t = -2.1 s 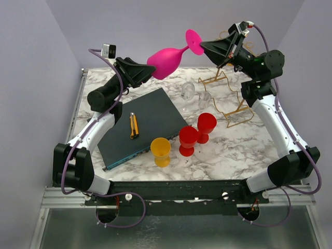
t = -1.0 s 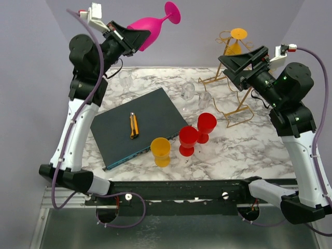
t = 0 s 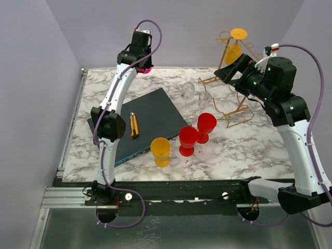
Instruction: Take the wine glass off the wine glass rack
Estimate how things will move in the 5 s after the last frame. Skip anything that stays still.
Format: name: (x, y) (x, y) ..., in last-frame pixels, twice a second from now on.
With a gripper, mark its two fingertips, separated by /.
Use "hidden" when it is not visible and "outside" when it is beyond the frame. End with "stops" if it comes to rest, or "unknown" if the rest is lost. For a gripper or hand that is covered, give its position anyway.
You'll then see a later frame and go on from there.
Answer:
pink wine glass: (144, 63) (148, 69) (149, 73) (149, 75) (149, 76) stops
robot's left gripper: (148, 65)/(148, 65) (152, 72)/(152, 72) (153, 77)/(153, 77) (152, 78)/(152, 78) (152, 79)/(152, 79) (153, 81)/(153, 81) (152, 82)/(154, 82) (150, 77)/(158, 78) (148, 74)/(160, 76) (145, 66)/(162, 68) (141, 54)/(160, 54)
robot's right gripper: (217, 72)/(231, 81) (217, 72)/(231, 81) (216, 74)/(230, 83) (215, 76)/(230, 84) (215, 76)/(229, 85) (215, 77)/(230, 86) (216, 77)/(230, 86) (216, 77)/(230, 86) (216, 77)/(231, 86) (221, 76)/(235, 86) (231, 63)/(245, 75)

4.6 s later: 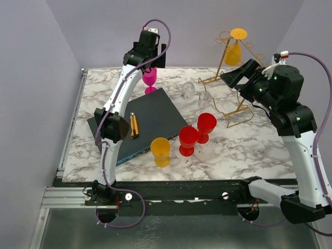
yellow wine glass: (234, 49) (234, 49) (234, 49) (234, 49) (234, 49) (234, 49) (234, 49) (228, 47) (232, 50) stops
robot's left gripper: (143, 62)/(161, 63) (143, 56)/(162, 56) (160, 72)/(180, 73) (162, 84)/(181, 85) (167, 81)/(186, 82) (175, 73)/(194, 74) (178, 72)/(196, 73) (177, 71)/(195, 72) (179, 70)/(197, 70) stops
robot's right gripper: (223, 75)/(236, 85) (232, 58)/(247, 69) (277, 40)/(287, 55) (286, 26)/(290, 41) (267, 22)/(273, 32) (260, 28)/(266, 37) (248, 32)/(254, 40) (240, 34)/(244, 41) (241, 38)/(246, 46) (249, 32)/(254, 40) (247, 33)/(250, 39)

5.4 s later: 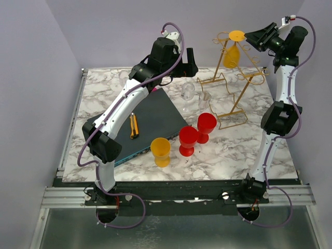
yellow wine glass: (233, 51) (233, 51) (236, 46) (239, 43) (242, 42) (256, 36) (272, 33) (274, 34) (218, 38) (182, 43) (160, 46)
robot's left gripper: (180, 70)/(197, 70) (180, 70)/(198, 70) (180, 70)/(198, 70) (179, 70)/(197, 70) (179, 70)/(197, 70) (176, 69)/(194, 69) (171, 70)/(189, 69) (163, 76)/(180, 75) (152, 68)/(160, 66) (146, 61)/(146, 59) (144, 60)/(138, 59)
robot's right gripper: (245, 35)/(246, 40) (241, 36)/(242, 39) (242, 37)/(242, 38) (246, 35)/(246, 35) (249, 33)/(249, 33) (260, 25)/(260, 25) (277, 23)/(277, 23) (281, 24)/(281, 24) (234, 27)/(234, 27) (193, 31)/(193, 31) (174, 33)/(174, 33)

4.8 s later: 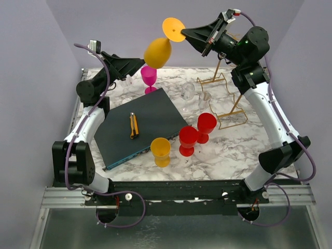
yellow wine glass: (162, 45) (156, 47) (150, 50) (145, 53) (134, 57) (101, 67) (93, 78) (97, 89) (98, 92) (100, 95) (101, 95)
robot's left gripper: (144, 60)/(140, 58) (143, 60)/(137, 59) (139, 54)/(133, 53) (134, 53)/(134, 53) (129, 50)/(129, 50) (102, 56)/(102, 56) (96, 72)/(96, 72) (100, 82)/(100, 82) (103, 87)/(103, 87) (102, 90)/(106, 88) (96, 89)/(112, 82)
robot's right gripper: (181, 32)/(181, 32) (174, 32)/(174, 32) (176, 38)/(176, 38) (176, 42)/(173, 52) (194, 49)/(197, 62) (205, 61)/(218, 69) (202, 69)/(217, 75) (199, 70)/(214, 75) (198, 71)/(214, 76) stops

